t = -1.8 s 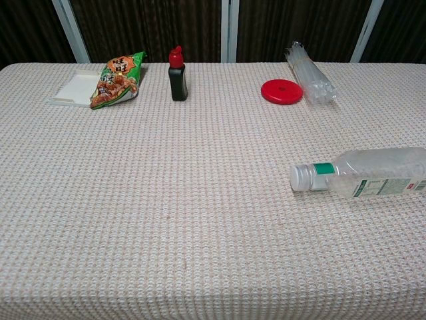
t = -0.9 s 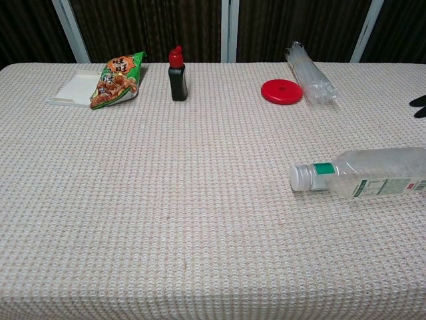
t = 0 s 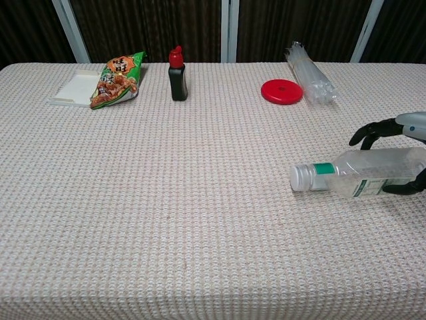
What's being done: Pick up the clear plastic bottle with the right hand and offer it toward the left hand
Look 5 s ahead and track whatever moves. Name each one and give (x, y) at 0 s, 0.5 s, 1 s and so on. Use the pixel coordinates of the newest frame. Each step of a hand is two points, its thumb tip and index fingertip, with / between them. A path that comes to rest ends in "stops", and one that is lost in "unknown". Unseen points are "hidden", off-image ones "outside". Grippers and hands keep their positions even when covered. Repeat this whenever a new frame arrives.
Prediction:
clear plastic bottle: (369, 173) (349, 143) (251, 116) (206, 102) (194, 103) (188, 107) stops
white bottle cap: (299, 178) (276, 144) (174, 96) (127, 71) (113, 70) (107, 75) stops
left robot hand: outside outside (7, 109)/(0, 27) (63, 99)/(53, 5) (92, 97)/(91, 0) (105, 94)/(111, 0) (106, 92)/(113, 0) (105, 94)/(113, 0) (109, 92)/(115, 0) (110, 94)/(116, 0) (113, 93)/(119, 0)
right robot hand: (383, 189)/(350, 144) (361, 159)/(341, 122) (273, 133)/(255, 89) (231, 121)/(216, 75) (220, 122)/(205, 75) (215, 126)/(200, 79) stops

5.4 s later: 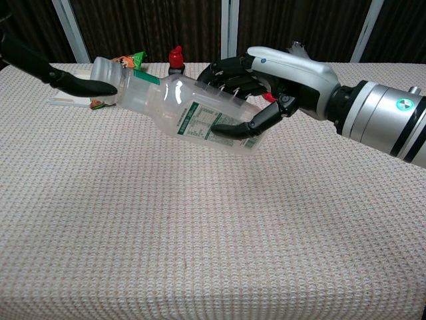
clear plastic bottle: (186, 111) (188, 105) (186, 111) (189, 108) (190, 109) (193, 100) (191, 95) (190, 91) (196, 91) (235, 93) (271, 105)
white bottle cap: (105, 80) (108, 73) (105, 81) (107, 75) (108, 76) (113, 62) (110, 53) (108, 46) (99, 36) (70, 65) (69, 140)
left robot hand: (116, 91)/(121, 0) (106, 97)/(114, 0) (112, 92)/(118, 0) (102, 93)/(113, 0) (101, 94)/(116, 0) (96, 91)/(121, 8) (97, 77)/(122, 18) (98, 67)/(119, 21) (92, 58)/(109, 15) (65, 83)/(81, 48) (55, 148)/(81, 115)
right robot hand: (212, 129)/(197, 83) (215, 124)/(200, 77) (212, 129)/(198, 83) (216, 126)/(201, 79) (216, 128)/(202, 81) (221, 120)/(207, 74) (219, 117)/(206, 70) (217, 114)/(206, 66) (224, 112)/(211, 65) (259, 111)/(244, 67) (291, 120)/(274, 81)

